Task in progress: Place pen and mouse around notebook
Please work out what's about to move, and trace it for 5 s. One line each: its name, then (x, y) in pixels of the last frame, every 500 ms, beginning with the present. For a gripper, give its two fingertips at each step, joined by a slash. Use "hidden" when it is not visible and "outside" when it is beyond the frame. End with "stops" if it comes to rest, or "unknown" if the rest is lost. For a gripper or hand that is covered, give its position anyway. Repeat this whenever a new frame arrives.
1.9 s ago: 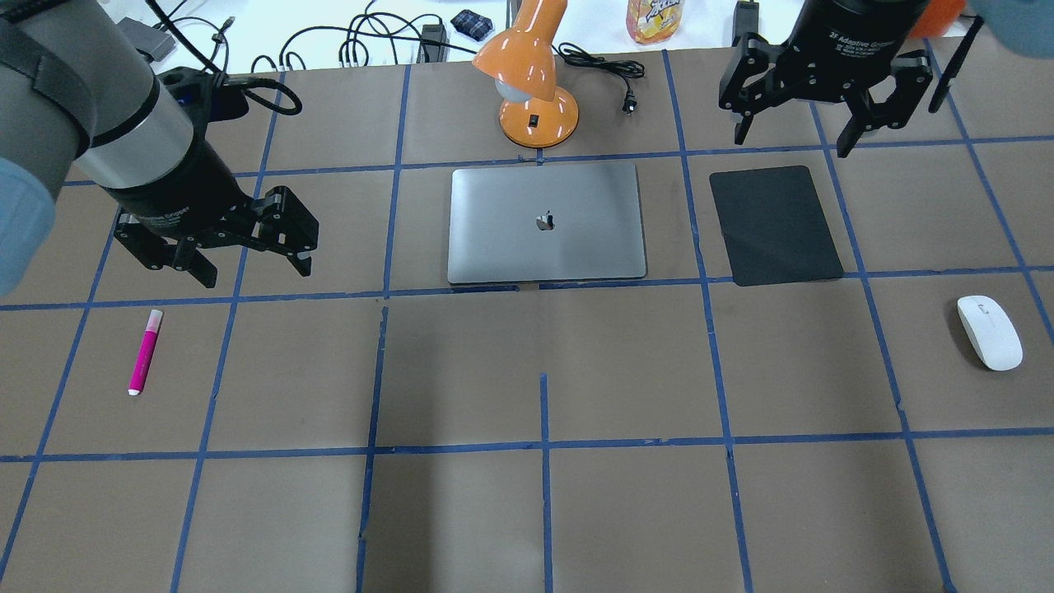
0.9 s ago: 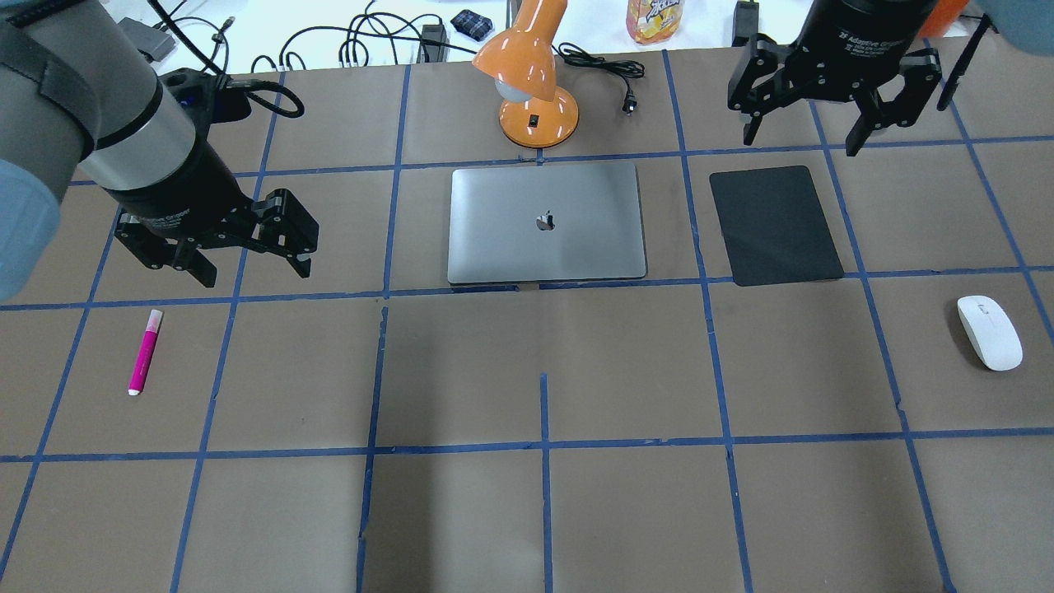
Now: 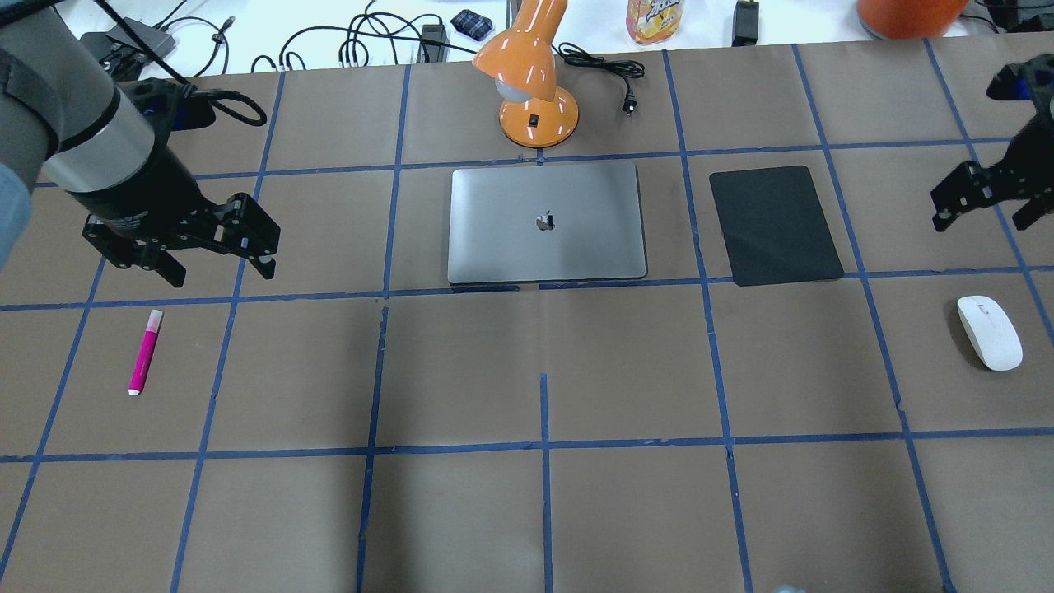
pink marker pen: (145, 352) (145, 352) (145, 352) (145, 352) (145, 352) (145, 352) (145, 352) (143, 352) (134, 349) (124, 347) (136, 335)
white computer mouse: (990, 333) (990, 333) (990, 333) (989, 325) (984, 298) (924, 235) (817, 205) (793, 213) (791, 216) stops
robot's left gripper: (187, 277)/(269, 269) (119, 298)/(196, 285) (74, 333)/(145, 317) (60, 345)/(125, 333) (71, 356)/(132, 347) (82, 345)/(140, 338) (101, 348)/(156, 341) (117, 355)/(165, 349) (131, 355)/(156, 351) (124, 350)/(136, 349) (116, 345)/(127, 343)
robot's right gripper: (943, 226)/(1018, 225) (974, 319)/(1038, 314) (961, 342)/(1019, 336) (968, 343)/(1008, 339) (970, 325)/(1009, 321) (900, 241)/(941, 238) (797, 214)/(834, 213) (773, 223)/(808, 222) (767, 224)/(817, 224) (781, 191)/(843, 193) (746, 175)/(825, 185)

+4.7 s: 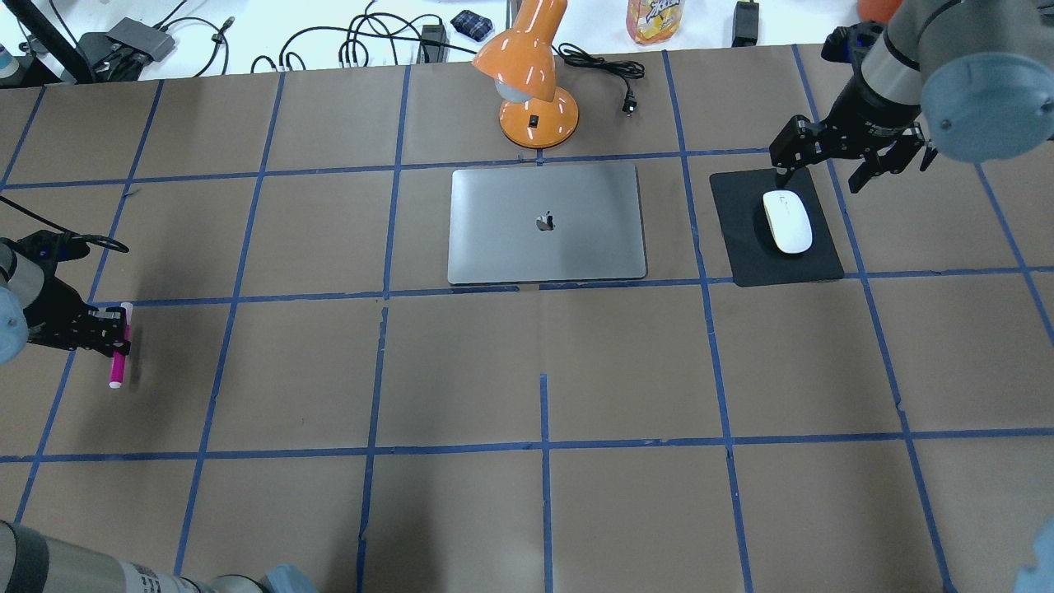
pink marker pen: (120, 346) (149, 327) (203, 306) (308, 298) (402, 307) (477, 321) (520, 322) (532, 324) stops
robot's left gripper: (118, 347)/(128, 345) (124, 337)/(136, 333) (200, 309)/(211, 303) (310, 299)/(318, 291) (408, 312)/(414, 302) (482, 325)/(485, 314) (528, 330)/(529, 320) (541, 329)/(542, 319) (543, 331)/(545, 319) (528, 331)/(546, 280) (451, 280)/(487, 231)
robot's right gripper: (779, 180)/(848, 185) (731, 180)/(819, 190) (725, 174)/(822, 183) (711, 141)/(803, 147) (710, 149)/(802, 148) (709, 160)/(800, 159) stops

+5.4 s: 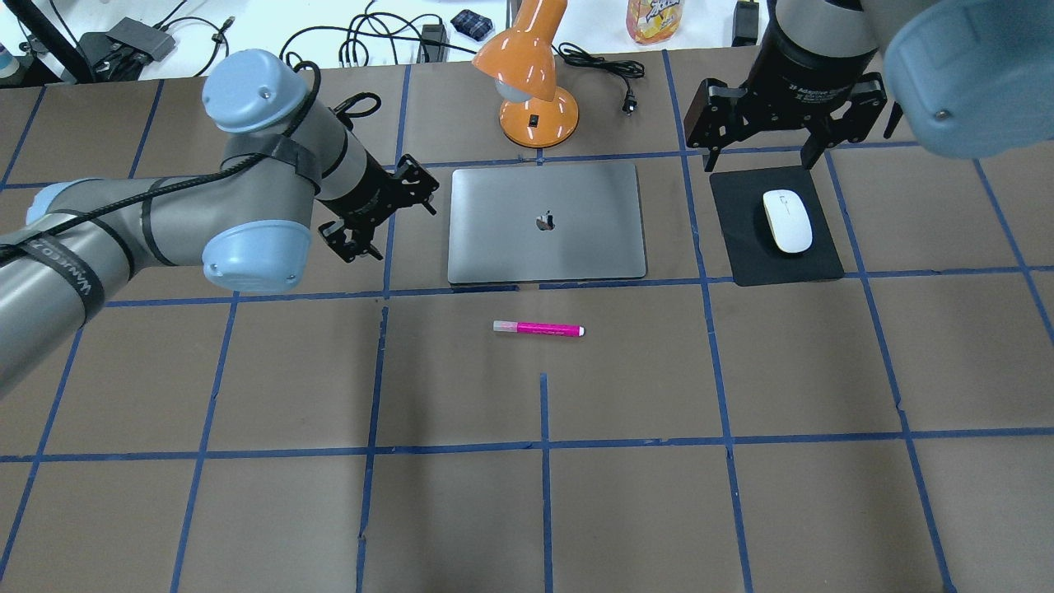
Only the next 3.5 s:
robot's left gripper: (383, 251)/(431, 210) (315, 233)/(377, 209) (244, 239)/(321, 232) (217, 241)/(300, 236) stops

